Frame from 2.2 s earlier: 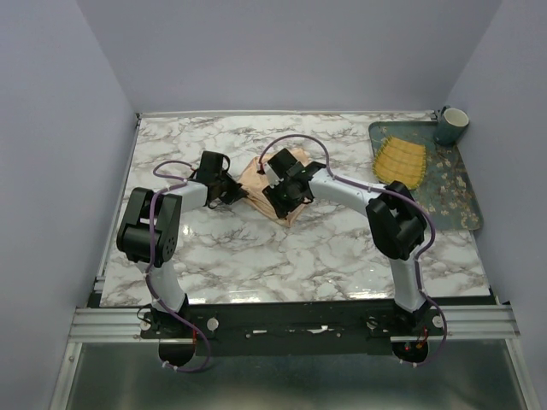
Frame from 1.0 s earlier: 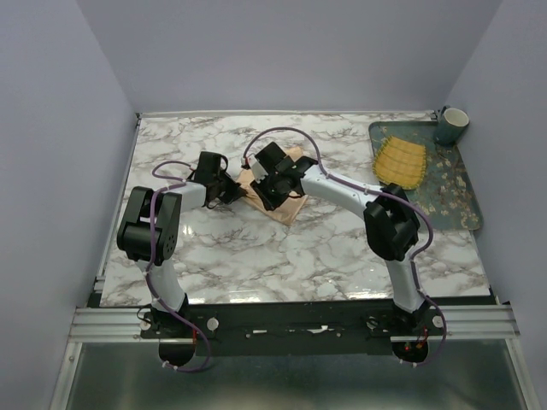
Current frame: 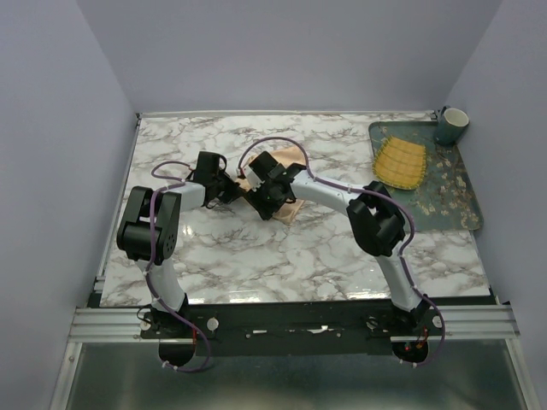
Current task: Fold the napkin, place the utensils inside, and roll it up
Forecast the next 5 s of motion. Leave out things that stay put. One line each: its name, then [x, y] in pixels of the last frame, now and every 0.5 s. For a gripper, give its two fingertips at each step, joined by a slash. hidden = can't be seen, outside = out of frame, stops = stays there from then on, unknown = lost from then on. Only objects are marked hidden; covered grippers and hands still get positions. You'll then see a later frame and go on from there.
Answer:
peach cloth napkin: [277, 184] [279, 184] [274, 185] [260, 196] [262, 199] [265, 201] [266, 201] [267, 203] stops
robot's left gripper: [244, 192]/[244, 192] [244, 191]/[244, 191] [237, 192]/[244, 183] [214, 194]/[229, 182] [227, 225]/[239, 211] [233, 217]/[241, 207] [235, 209]/[237, 207] [237, 209]/[237, 209] stops
robot's right gripper: [264, 217]/[273, 207] [269, 212]/[273, 208] [262, 214]/[262, 214] [255, 221]/[255, 221] [252, 224]/[252, 224] [252, 225]/[252, 225] [252, 224]/[252, 224] [254, 221]/[259, 220] [241, 230]/[253, 220] stops

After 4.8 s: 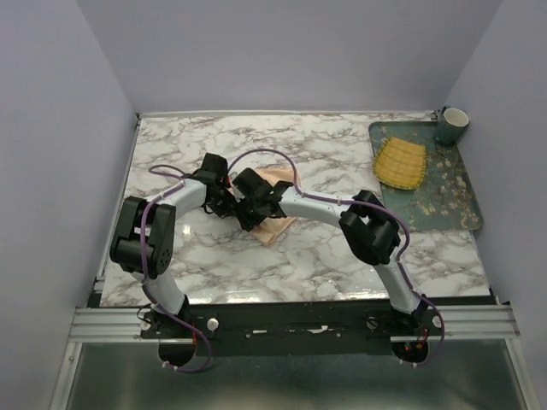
robot's left gripper: [237, 212]/[237, 212] [238, 212]/[238, 212] [238, 212]/[238, 212] [239, 211]/[239, 211] [239, 209]/[239, 209] [229, 205]/[241, 197] [225, 213]/[238, 205] [233, 217]/[242, 208] [235, 215]/[243, 207] [239, 211]/[240, 210] [243, 212]/[244, 211]
robot's right gripper: [243, 228]/[252, 220] [244, 228]/[256, 217] [245, 227]/[252, 221] [247, 230]/[255, 222] [252, 223]/[252, 223] [249, 223]/[249, 223] [251, 226]/[251, 226] [252, 229]/[252, 229] [252, 228]/[252, 228] [254, 228]/[254, 228] [257, 223]/[265, 220]

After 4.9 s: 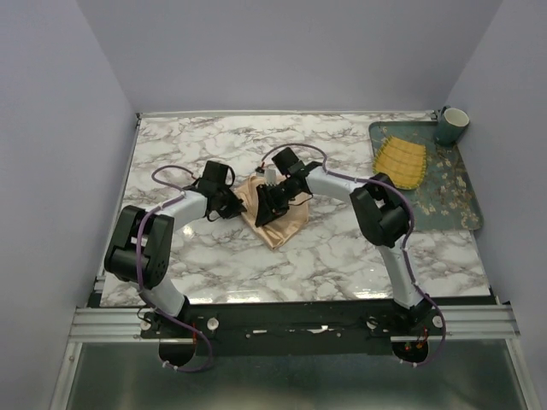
peach cloth napkin: [273, 210] [275, 211] [276, 211] [277, 212] [277, 217] [280, 223] [280, 224] [279, 223] [277, 223] [279, 222] [281, 220]
robot's left gripper: [243, 211]/[244, 210] [243, 213]/[244, 213] [244, 215]/[245, 214] [241, 215]/[245, 212] [235, 209]/[251, 200] [241, 223]/[254, 213] [242, 221]/[249, 216] [243, 213]/[245, 212] [233, 212]/[245, 206] [254, 227]/[254, 227] [258, 224]/[258, 224]
robot's right gripper: [257, 225]/[262, 224] [248, 231]/[259, 223] [249, 233]/[257, 226] [253, 230]/[253, 229] [257, 233]/[257, 233] [259, 240]/[259, 240] [262, 239]/[262, 239] stops

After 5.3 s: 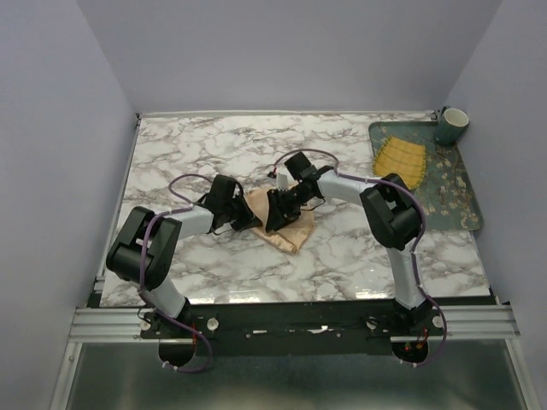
peach cloth napkin: [281, 219] [282, 219] [282, 219] [282, 219] [282, 219] [282, 218] [284, 217] [280, 212] [273, 208] [273, 211] [277, 217]
robot's left gripper: [260, 222]/[260, 222] [263, 221]/[263, 221] [264, 221]/[264, 221] [264, 221]/[264, 221] [264, 221]/[264, 221] [264, 221]/[264, 221] [264, 220]/[264, 220] [261, 219]/[261, 219] [245, 215]/[249, 210] [228, 218]/[243, 208] [245, 225]/[258, 215]
robot's right gripper: [267, 230]/[275, 229] [269, 233]/[272, 231] [270, 234]/[274, 230] [271, 232]/[272, 231] [271, 230]/[273, 229] [269, 236]/[270, 236] [264, 240]/[272, 233] [267, 235]/[272, 230] [257, 229]/[260, 226] [258, 225]/[259, 225] [265, 232]/[266, 233]

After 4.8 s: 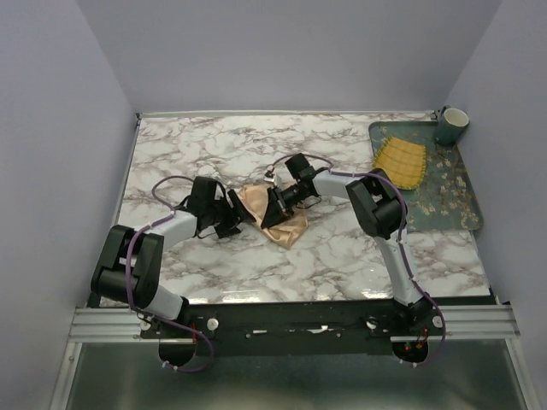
peach cloth napkin: [275, 214] [279, 220] [281, 222] [282, 226] [282, 226] [281, 226] [280, 224] stops
robot's left gripper: [240, 229]/[255, 219] [246, 219]/[257, 211] [251, 212]/[252, 212] [251, 213]/[252, 212] [251, 213]/[252, 212] [250, 214]/[251, 212] [247, 215]/[248, 213] [245, 214]/[246, 212] [227, 223]/[245, 212] [247, 218]/[260, 208] [253, 214]/[253, 214]
robot's right gripper: [263, 228]/[264, 229] [266, 233]/[266, 233] [267, 230]/[268, 231] [256, 238]/[267, 231] [254, 240]/[264, 234] [254, 238]/[264, 231] [256, 236]/[266, 229] [259, 232]/[262, 230] [261, 230]/[262, 230] [264, 232]/[265, 233] [267, 231]/[268, 231]

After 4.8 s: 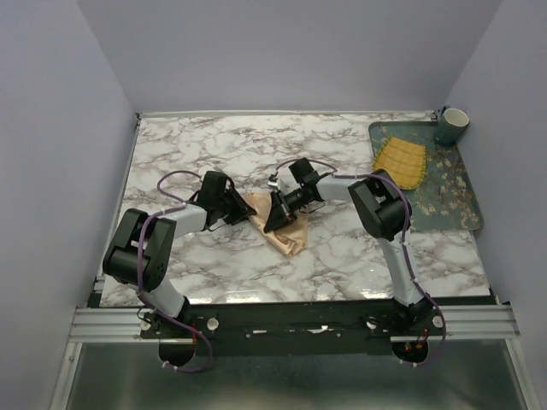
robot's left gripper: [250, 215]/[253, 212] [253, 214]/[253, 214] [253, 214]/[253, 214] [253, 214]/[253, 214] [253, 214]/[253, 214] [254, 213]/[254, 213] [249, 213]/[252, 211] [238, 217]/[250, 210] [247, 219]/[260, 210] [252, 214]/[258, 211] [253, 215]/[257, 212]
robot's right gripper: [265, 232]/[266, 232] [269, 229]/[274, 228] [256, 236]/[269, 228] [257, 236]/[269, 226] [260, 234]/[272, 223] [262, 234]/[274, 223] [265, 227]/[266, 226] [267, 225]/[268, 224] [267, 228]/[269, 228] [267, 227]/[271, 227] [266, 232]/[279, 224]

